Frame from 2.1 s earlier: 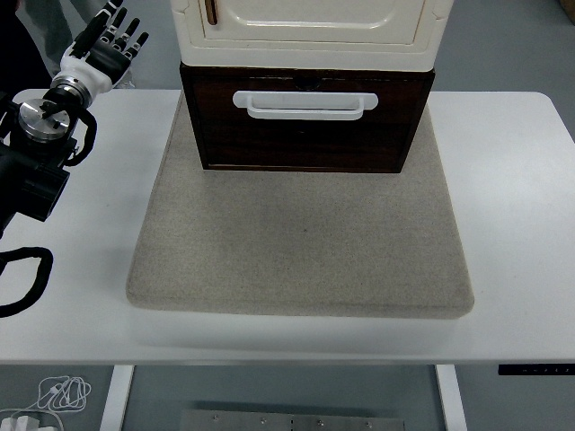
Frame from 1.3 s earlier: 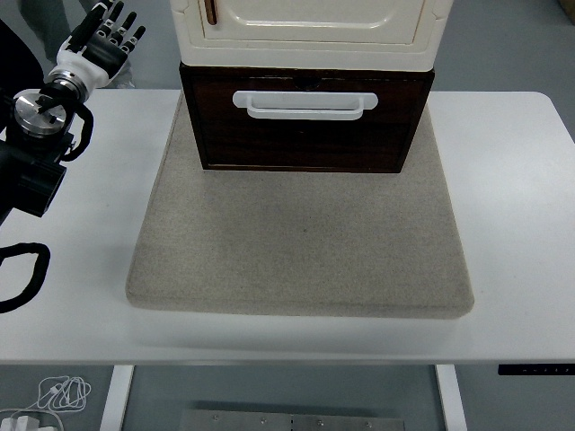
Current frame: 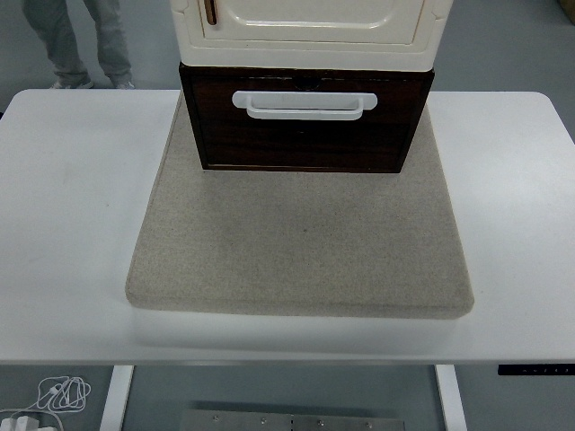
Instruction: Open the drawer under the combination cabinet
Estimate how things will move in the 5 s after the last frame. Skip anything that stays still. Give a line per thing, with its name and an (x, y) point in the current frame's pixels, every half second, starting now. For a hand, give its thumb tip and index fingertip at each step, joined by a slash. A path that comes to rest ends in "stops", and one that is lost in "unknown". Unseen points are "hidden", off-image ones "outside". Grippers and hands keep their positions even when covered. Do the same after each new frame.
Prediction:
black and white robot hand: outside outside (268, 40)/(314, 0) (268, 114)/(318, 35) (271, 127)/(310, 67) (290, 141)/(330, 86) (305, 151)/(341, 98) (302, 147)/(336, 92) (293, 144)/(323, 91) (290, 150)/(322, 96) (296, 162)/(330, 107)

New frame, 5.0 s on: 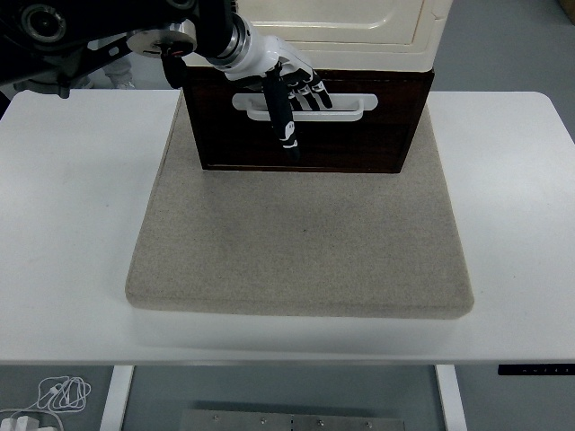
dark wooden drawer with white handle: (306, 102) (306, 102) (306, 105) (306, 107) (307, 111) (307, 113) (308, 119) (306, 124) (305, 128) stops
black and white robot hand: (296, 162)/(330, 107) (295, 162)/(329, 109) (291, 165)/(327, 114) (293, 167)/(332, 116) (295, 176)/(338, 126) (294, 183)/(341, 134) (291, 197)/(343, 149) (283, 205)/(340, 157) (277, 213)/(337, 165) (272, 218)/(337, 171) (270, 222)/(336, 175)

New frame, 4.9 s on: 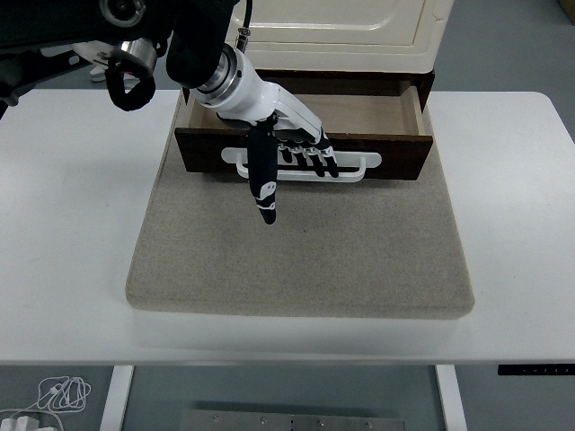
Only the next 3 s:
black and white robot hand: (270, 223)/(335, 176) (275, 217)/(343, 168) (347, 57)/(386, 0) outside outside outside outside

